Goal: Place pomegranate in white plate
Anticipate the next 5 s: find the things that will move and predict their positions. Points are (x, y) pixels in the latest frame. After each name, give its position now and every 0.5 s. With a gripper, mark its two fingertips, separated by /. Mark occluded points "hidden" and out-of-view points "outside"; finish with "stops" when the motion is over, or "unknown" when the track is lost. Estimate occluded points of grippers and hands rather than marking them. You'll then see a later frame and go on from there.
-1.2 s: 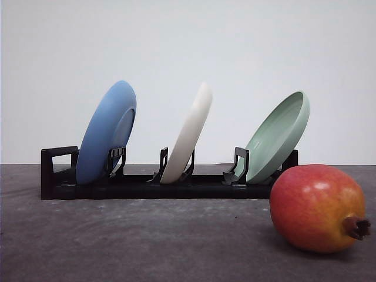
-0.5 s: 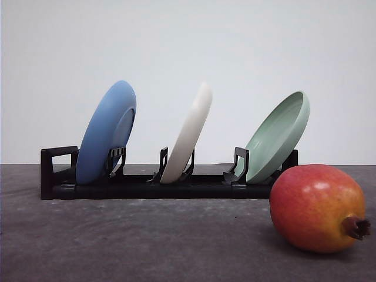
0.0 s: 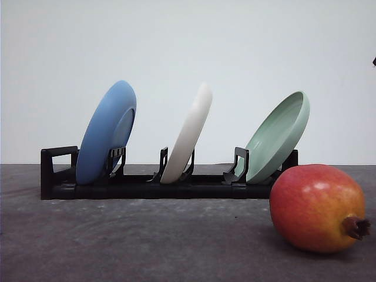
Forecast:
white plate: (187, 134) (187, 134) (187, 134) (187, 134) (187, 134) (186, 134) (184, 127) (180, 111) (159, 82) (123, 90) (109, 139)
left gripper: outside (30, 34)/(13, 55) (107, 38)/(79, 56) (181, 73)/(151, 82) (206, 111)/(180, 114) (206, 122)/(191, 122) (203, 105)/(194, 105) (201, 73)/(192, 73) (203, 33)/(194, 34) (198, 29)/(189, 31) (193, 95)/(184, 95)
right gripper: (373, 62)/(375, 65) (356, 48)/(360, 53) (351, 43)/(355, 48) stops

